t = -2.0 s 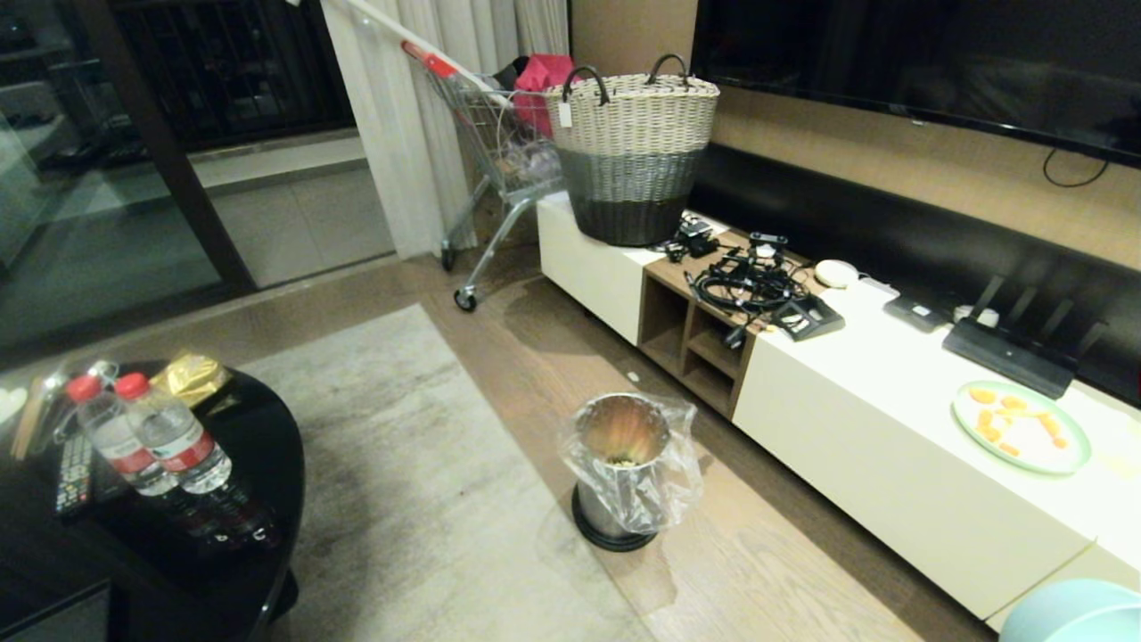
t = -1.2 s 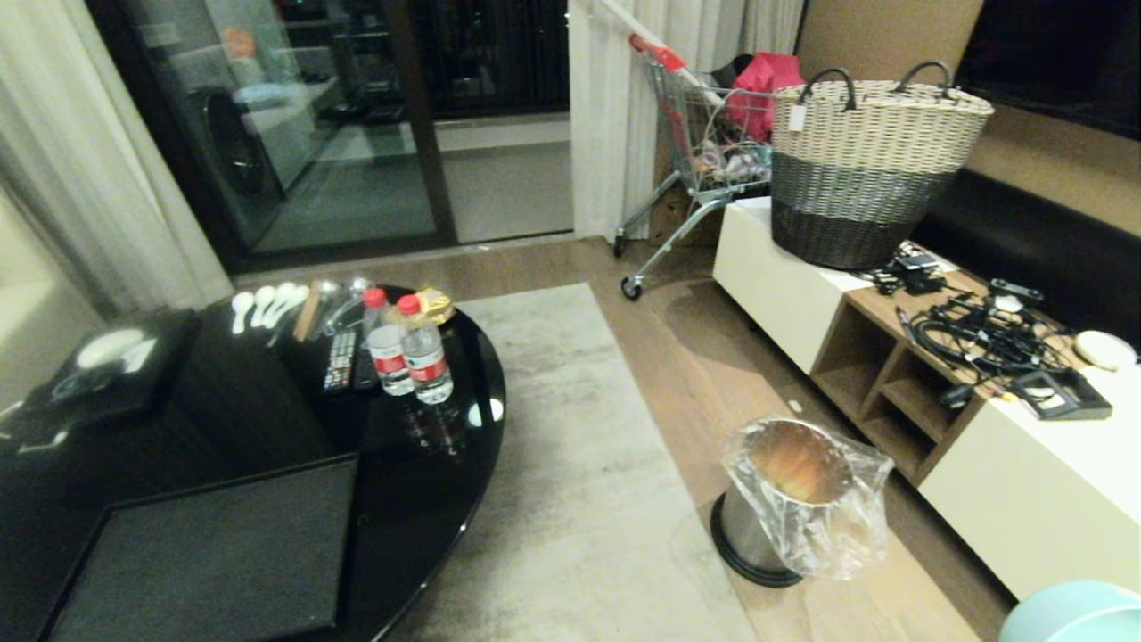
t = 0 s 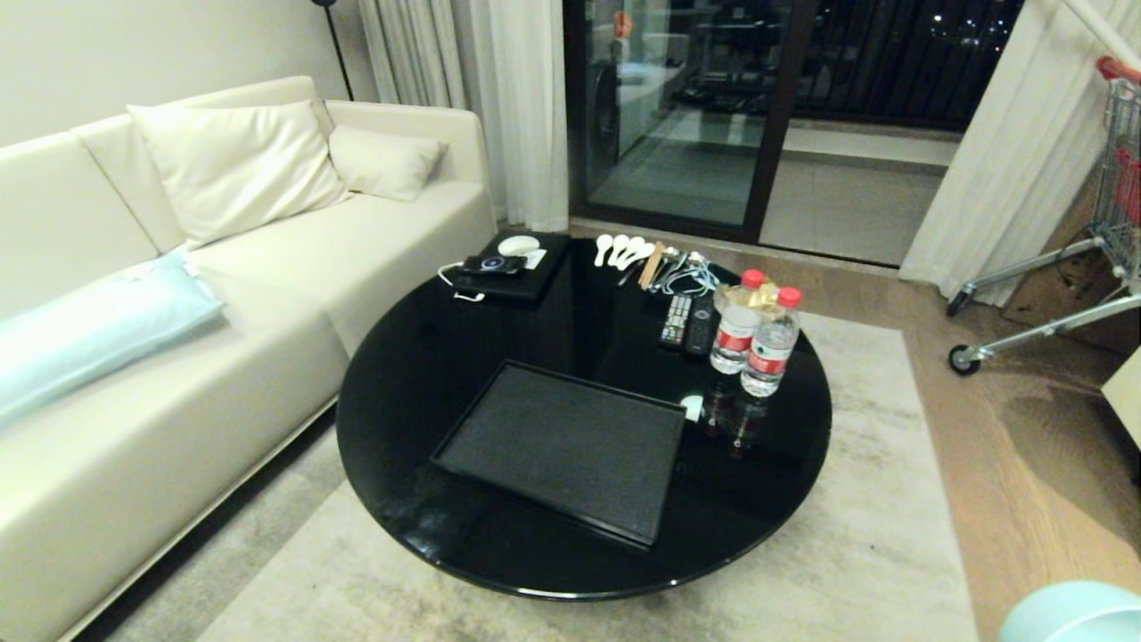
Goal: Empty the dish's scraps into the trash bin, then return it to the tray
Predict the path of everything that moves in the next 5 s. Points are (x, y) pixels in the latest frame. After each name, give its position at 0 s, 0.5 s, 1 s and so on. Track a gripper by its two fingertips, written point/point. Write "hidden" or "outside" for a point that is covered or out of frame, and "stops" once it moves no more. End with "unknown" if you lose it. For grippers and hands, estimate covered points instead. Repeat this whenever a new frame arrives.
light blue bowl: (1080, 617) (1080, 617) (1081, 616) (1081, 590) (1003, 517) (856, 467) (707, 463) (614, 460) (562, 453) (566, 434) (599, 426)
robot's right gripper: outside outside outside outside (1092, 465)/(1095, 463) (869, 428)/(871, 427) (733, 425)/(736, 425) (651, 451)/(653, 451) (607, 446)/(609, 446) (608, 428)/(610, 428) (640, 420)/(642, 421)

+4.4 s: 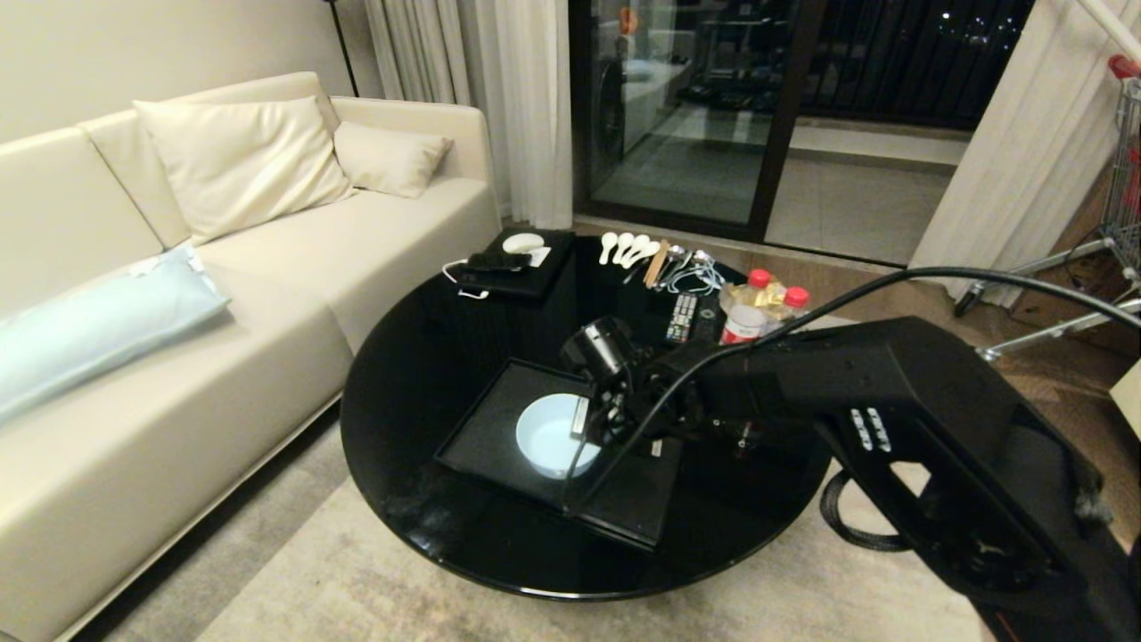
light blue bowl: (560, 435) (593, 428) (618, 425) stops
robot's right gripper: (602, 433)/(604, 433) (634, 420)/(636, 421) (657, 427)/(659, 427) (663, 437)/(669, 439) (647, 413)/(688, 427) (641, 366)/(700, 385) (674, 372)/(748, 380) (785, 406)/(794, 406) (940, 424)/(943, 424) (1048, 485)/(1051, 485) (1100, 571)/(1103, 571)

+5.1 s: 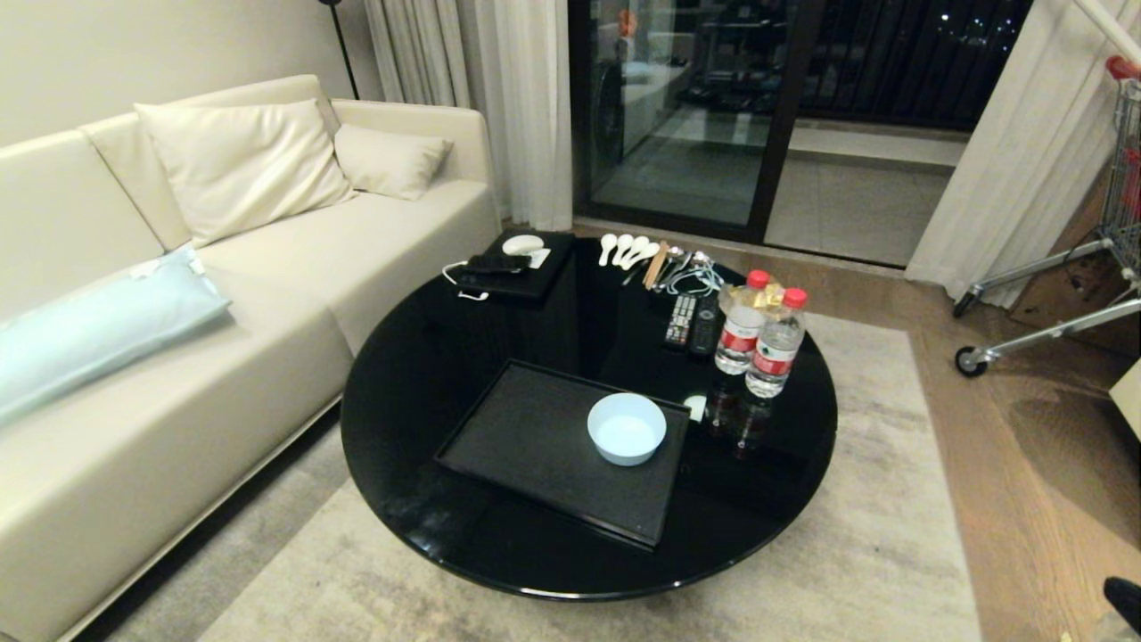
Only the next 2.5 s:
robot's right gripper: (1108, 585)/(1110, 585) outside outside outside stops

